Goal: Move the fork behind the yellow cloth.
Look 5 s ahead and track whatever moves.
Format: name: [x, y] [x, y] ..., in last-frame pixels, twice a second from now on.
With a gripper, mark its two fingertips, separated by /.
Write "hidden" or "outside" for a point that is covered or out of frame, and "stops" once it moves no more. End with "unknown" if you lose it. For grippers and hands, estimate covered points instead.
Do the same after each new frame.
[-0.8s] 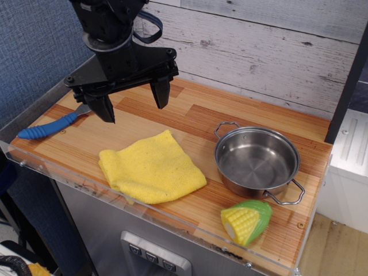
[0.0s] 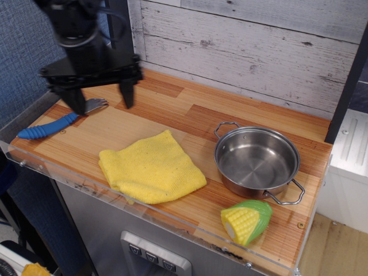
fork with blue handle: [63, 121] [63, 121] [63, 121] [63, 121] [63, 121] [62, 121] [60, 120] [61, 117] [66, 113] [98, 91] [144, 70]
black robot gripper: [81, 114]/[129, 108] [72, 112]/[115, 110] [64, 110]/[102, 112] [56, 109]/[90, 116] [51, 116]/[81, 125] [48, 121]/[73, 131] [54, 121]/[68, 127] [59, 118]/[69, 122] [63, 113]/[74, 117] [93, 92]/[107, 94] [139, 72]/[154, 73]

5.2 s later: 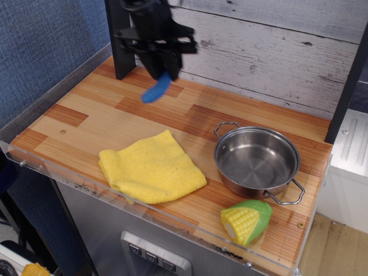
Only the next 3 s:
fork with blue handle: [164, 76] [196, 101] [212, 120] [216, 119] stops
black robot gripper: [158, 79]/[173, 80] [190, 103]/[206, 105] [206, 124]/[222, 125] [202, 122]/[230, 125] [194, 122]/[229, 128] [181, 105]/[220, 107] [174, 94]/[215, 94]

